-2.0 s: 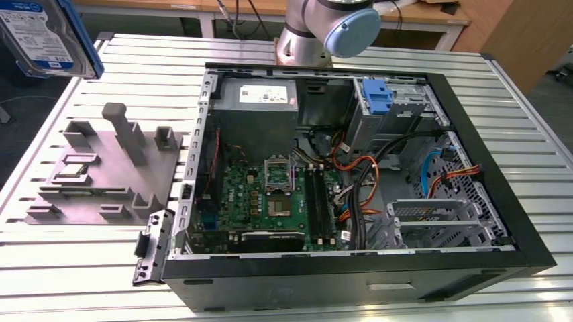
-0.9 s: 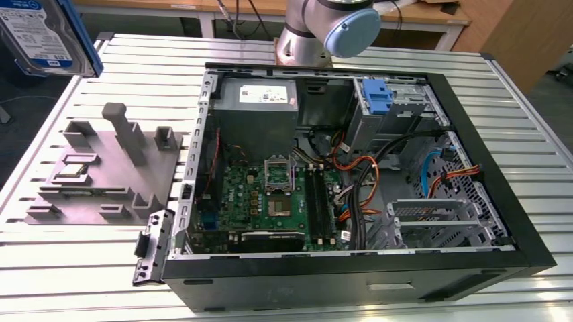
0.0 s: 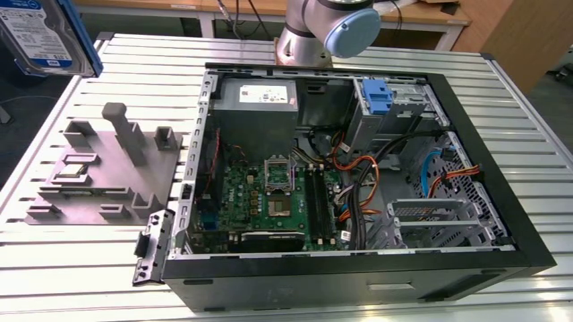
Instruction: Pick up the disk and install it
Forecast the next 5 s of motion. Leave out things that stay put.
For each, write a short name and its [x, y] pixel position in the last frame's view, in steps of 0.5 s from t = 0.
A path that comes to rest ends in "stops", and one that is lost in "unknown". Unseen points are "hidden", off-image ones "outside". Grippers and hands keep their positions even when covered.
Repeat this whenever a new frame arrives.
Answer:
hard drive in blue caddy: [41, 29] [41, 26] [40, 24] [39, 21] [37, 18] [36, 15] stops

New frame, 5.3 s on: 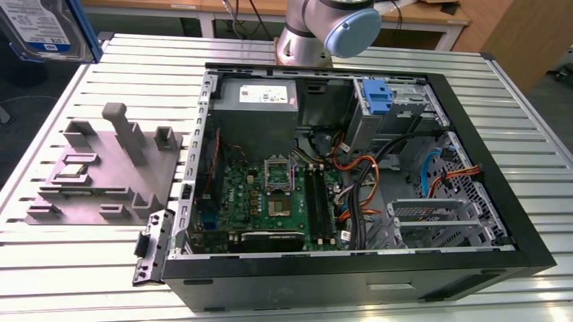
hard drive in blue caddy: [41, 13] [43, 13] [45, 13] [46, 13] [47, 13] [49, 13] [51, 13] [53, 13] [56, 14] [60, 14] [63, 14]

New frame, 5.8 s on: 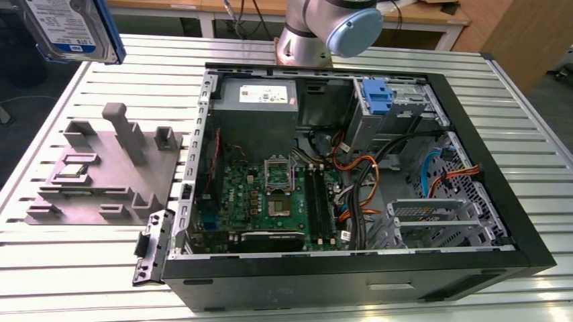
hard drive in blue caddy: [68, 14] [68, 14] [67, 13] [66, 9] [64, 5] [66, 4] [69, 4] [74, 4] [79, 5] [83, 6] [88, 7]

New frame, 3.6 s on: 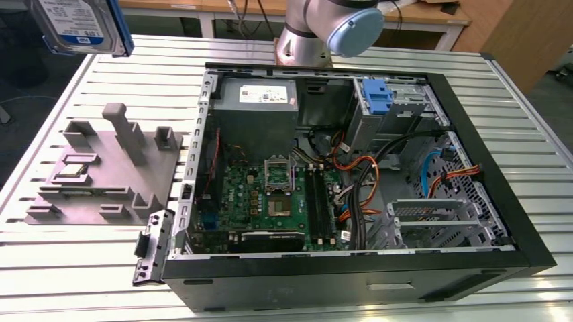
hard drive in blue caddy: [75, 4] [80, 5] [84, 6] [89, 7] [90, 10] [89, 14] [92, 15] [95, 15] [99, 15] [103, 16] [106, 16]

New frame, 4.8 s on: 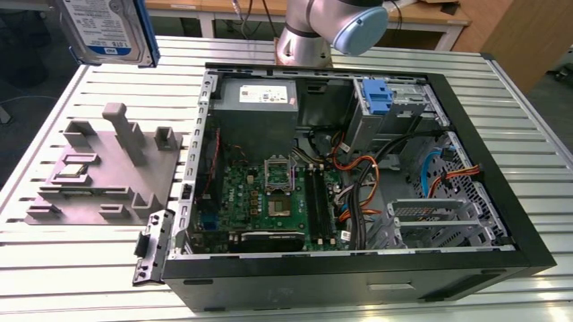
hard drive in blue caddy: [105, 16] [108, 16] [112, 17] [116, 17] [120, 17] [125, 17] [131, 17] [137, 17] [143, 18] [149, 18] [154, 18]

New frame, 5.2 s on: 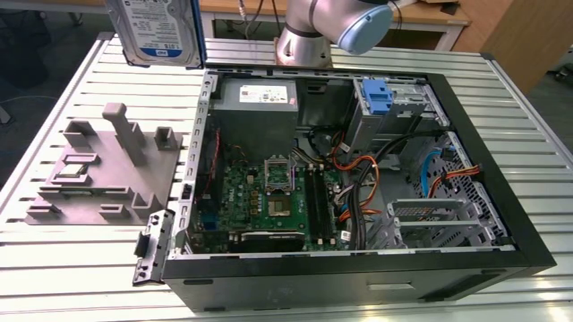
hard drive in blue caddy: [157, 18] [156, 20] [154, 23] [152, 27] [151, 30] [152, 30] [155, 30] [158, 30] [160, 30] stops

